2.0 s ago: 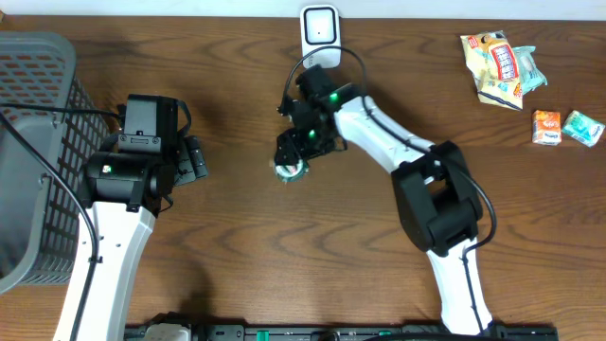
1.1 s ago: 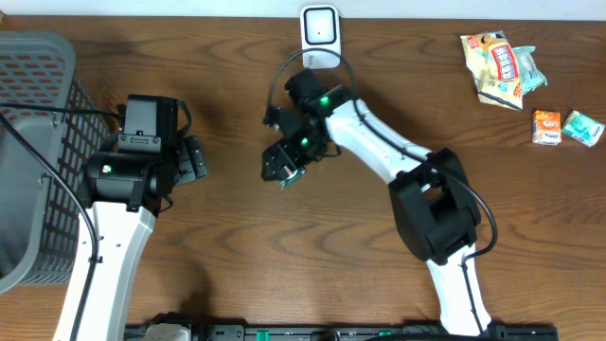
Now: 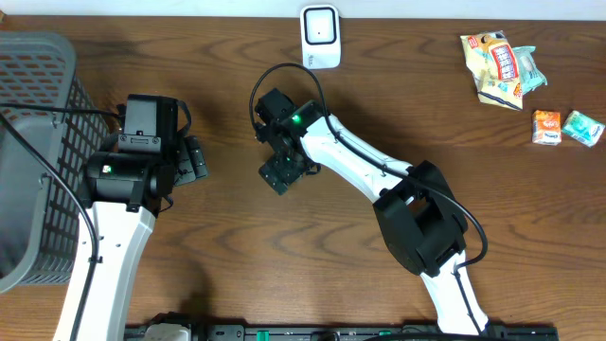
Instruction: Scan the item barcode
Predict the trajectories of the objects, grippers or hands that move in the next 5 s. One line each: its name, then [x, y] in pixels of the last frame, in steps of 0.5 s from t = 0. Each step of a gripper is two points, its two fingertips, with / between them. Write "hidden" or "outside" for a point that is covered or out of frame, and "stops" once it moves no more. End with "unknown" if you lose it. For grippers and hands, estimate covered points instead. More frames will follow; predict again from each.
small dark green packet with round label: hidden hidden hidden hidden hidden hidden [275, 152] [284, 135] [287, 113] [307, 86] [318, 73]
robot's right gripper: [275, 186]/[306, 160] [270, 183]/[301, 159] [272, 184]/[301, 164] [277, 183]/[299, 168] [278, 185]/[300, 169] [279, 186]/[298, 172] [277, 171]/[295, 161] [291, 148]/[296, 146] [287, 133]/[286, 126] [302, 105]/[306, 97] [316, 92]/[322, 84]

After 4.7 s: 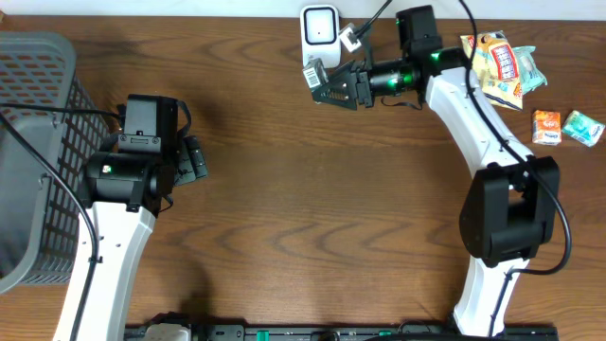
small dark green packet with round label: [315, 75] [320, 72] [321, 79] [322, 87] [323, 107] [326, 135] [328, 158] stops
robot's right gripper: [315, 94]/[319, 86] [320, 90]/[326, 82] [331, 88]/[337, 82] [329, 96]/[339, 91] [317, 124]/[334, 114] [318, 164]/[347, 149] [318, 138]/[351, 126] [325, 137]/[359, 142] [315, 142]/[354, 160] [314, 148]/[348, 169] [317, 150]/[344, 166]

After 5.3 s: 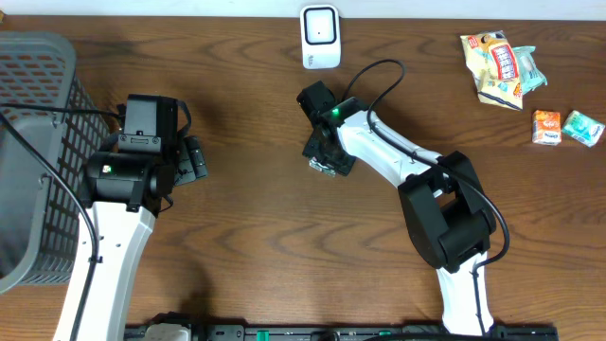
small dark green packet with round label: [325, 162] [317, 128] [309, 94] [333, 18] [328, 11] hidden hidden hidden [455, 52] stops
robot's right gripper: [315, 155]/[337, 167] [318, 154]/[336, 162] [302, 89]/[323, 91] [324, 19]/[345, 21] [317, 3]/[339, 6] [306, 8]/[330, 9] [372, 10]/[397, 12] [500, 39]/[532, 48] [477, 47]/[522, 56] [480, 42]/[534, 66] [431, 113]/[488, 127]

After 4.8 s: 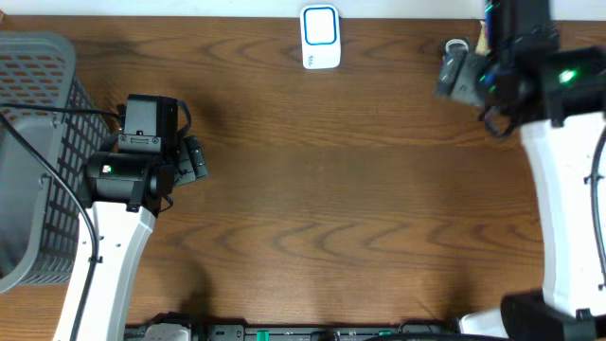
robot's right gripper: [447, 78]/[506, 95] [446, 153]/[503, 168] [444, 169]/[501, 183] [443, 170]/[500, 184] [436, 176]/[493, 181] [438, 197]/[488, 197] [431, 195]/[481, 190] [434, 194]/[484, 191] [436, 195]/[489, 190] stops

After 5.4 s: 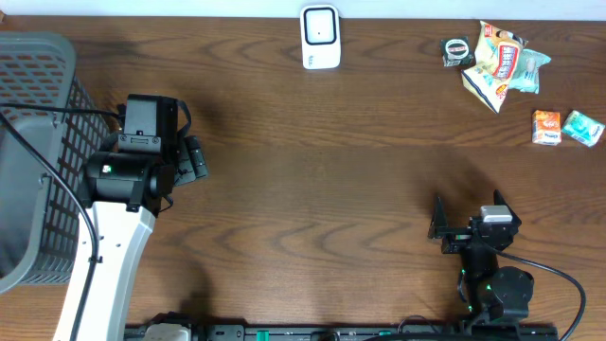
robot's left gripper: [133, 170]/[186, 157] [133, 170]/[186, 157] [133, 170]/[186, 157] [133, 170]/[186, 157] [133, 170]/[186, 157] [151, 186]/[202, 174] [177, 193]/[225, 195] [173, 199]/[222, 204] [166, 191]/[216, 195] [163, 192]/[213, 193] [159, 194]/[210, 195]

